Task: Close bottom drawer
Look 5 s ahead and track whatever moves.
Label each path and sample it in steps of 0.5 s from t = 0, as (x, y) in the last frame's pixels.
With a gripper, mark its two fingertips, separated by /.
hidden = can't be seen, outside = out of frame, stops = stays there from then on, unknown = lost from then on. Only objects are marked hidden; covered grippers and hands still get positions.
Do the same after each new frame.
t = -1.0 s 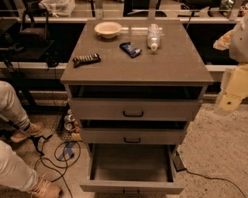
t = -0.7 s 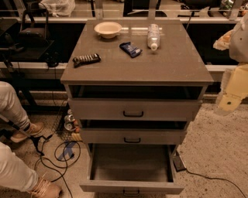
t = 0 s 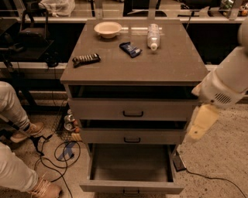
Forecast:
robot gripper with yellow fingers: (190, 142)/(188, 133) (168, 164)/(166, 158) (156, 179)/(154, 173) (147, 183)/(146, 177) (141, 189)/(139, 183) (135, 195)/(134, 190) (132, 196)/(131, 195) (133, 196)/(132, 196) (133, 196)/(132, 196) (139, 196)/(138, 195) (144, 196)/(143, 195)

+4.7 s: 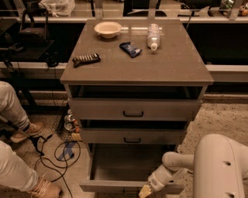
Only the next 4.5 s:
gray drawer with black handle: (132, 169) (132, 169) (132, 168) (132, 166) (132, 162) (132, 161) (132, 157) (132, 154) (132, 150) (132, 146)
robot gripper with yellow fingers: (141, 196)/(139, 195) (146, 196)/(144, 195) (148, 196)/(147, 194) (148, 196)/(146, 191) (145, 189)/(144, 185) (150, 187)/(149, 183) (154, 183)/(153, 179) (155, 177)/(154, 173) (152, 170)/(151, 166) (148, 163)/(147, 160)

